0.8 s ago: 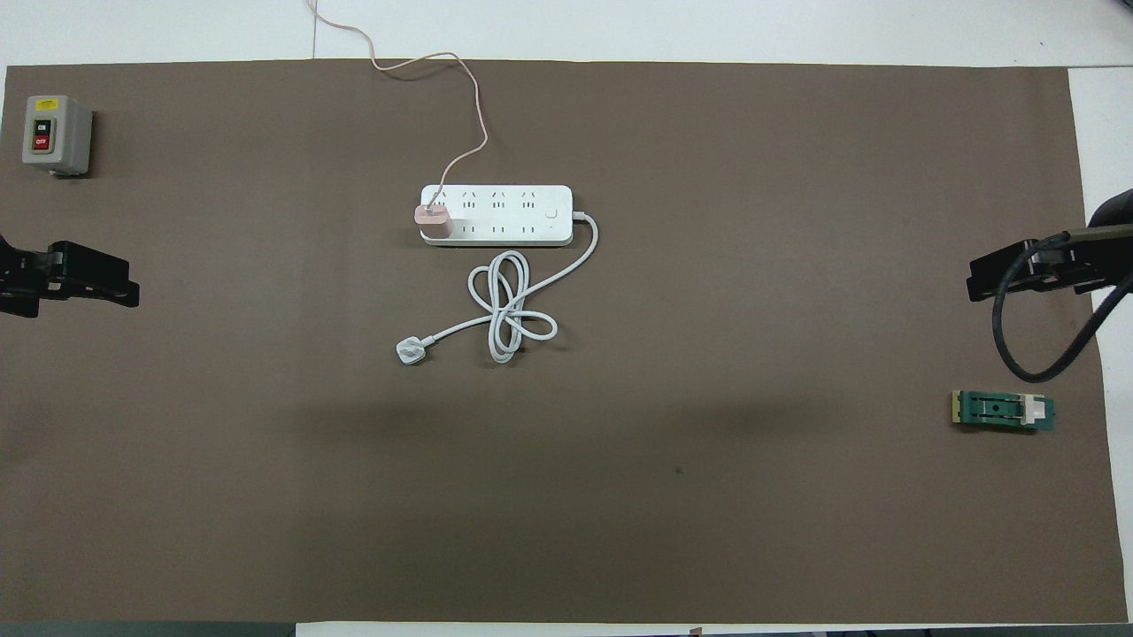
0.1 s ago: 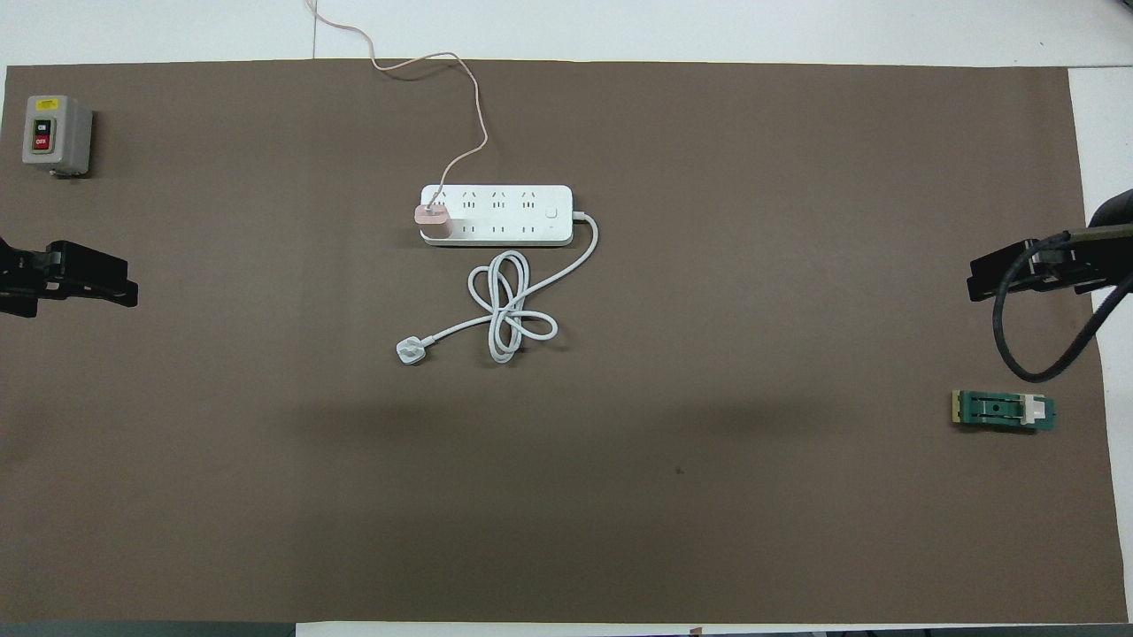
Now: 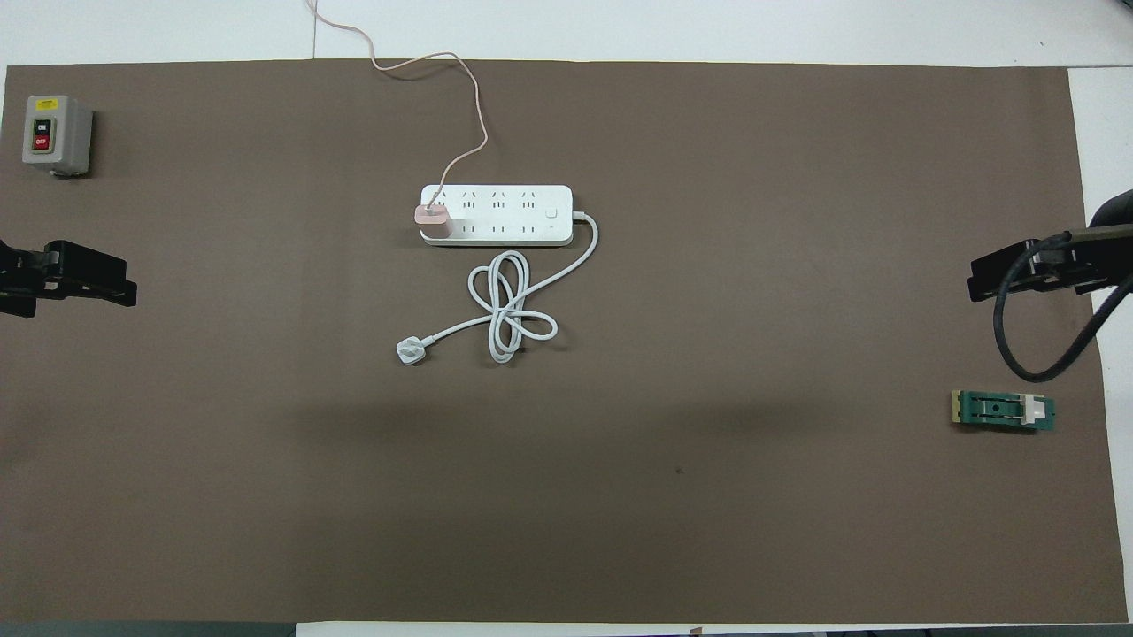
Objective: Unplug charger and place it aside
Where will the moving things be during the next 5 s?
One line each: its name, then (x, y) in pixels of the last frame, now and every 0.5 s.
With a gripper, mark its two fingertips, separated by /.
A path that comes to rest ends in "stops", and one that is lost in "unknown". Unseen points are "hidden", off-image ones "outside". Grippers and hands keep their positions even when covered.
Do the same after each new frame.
robot's left gripper: (126, 295)/(31, 306) (103, 289)/(8, 315) (162, 240)/(96, 305) (283, 181)/(261, 254) (371, 177)/(366, 242) (398, 171)/(399, 235) (417, 182)/(417, 244) (426, 192)/(426, 253) (435, 210)/(434, 240) stops
robot's right gripper: (1076, 281)/(977, 288) (1050, 299)/(953, 291) (787, 307)/(737, 240) (654, 273)/(642, 201) (579, 257)/(575, 196) (549, 245)/(546, 188) (539, 244)/(535, 186) stops

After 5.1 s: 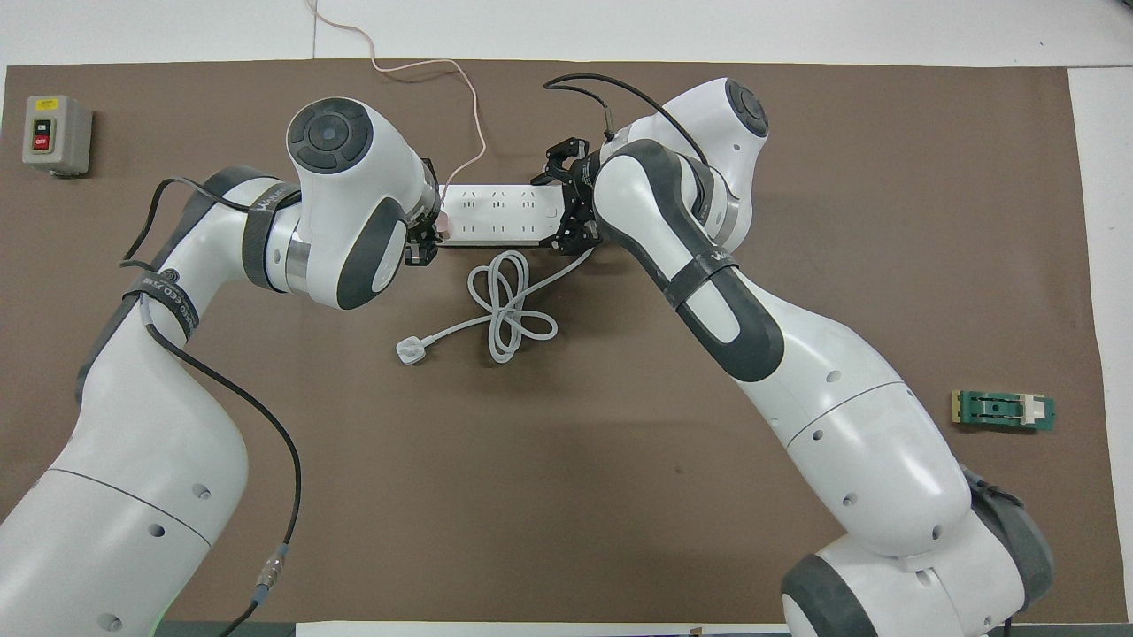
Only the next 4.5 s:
pink charger: (434, 221) (407, 209) (253, 211) (163, 246) (151, 276) (200, 290) stops
robot's left gripper: (435, 216)/(435, 234) (408, 200)/(408, 219) (255, 204)/(250, 225) (134, 249)/(121, 268) (133, 252)/(100, 294) (119, 217)/(54, 264) (100, 240)/(15, 269) (103, 298)/(5, 312) (111, 292)/(15, 301) (139, 290)/(46, 295)
robot's right gripper: (544, 240)/(536, 186) (544, 240)/(536, 186) (545, 240)/(537, 185) (556, 225)/(547, 164) (652, 213)/(631, 144) (896, 226)/(820, 180) (1089, 232)/(985, 232) (1107, 281)/(1002, 283) stops

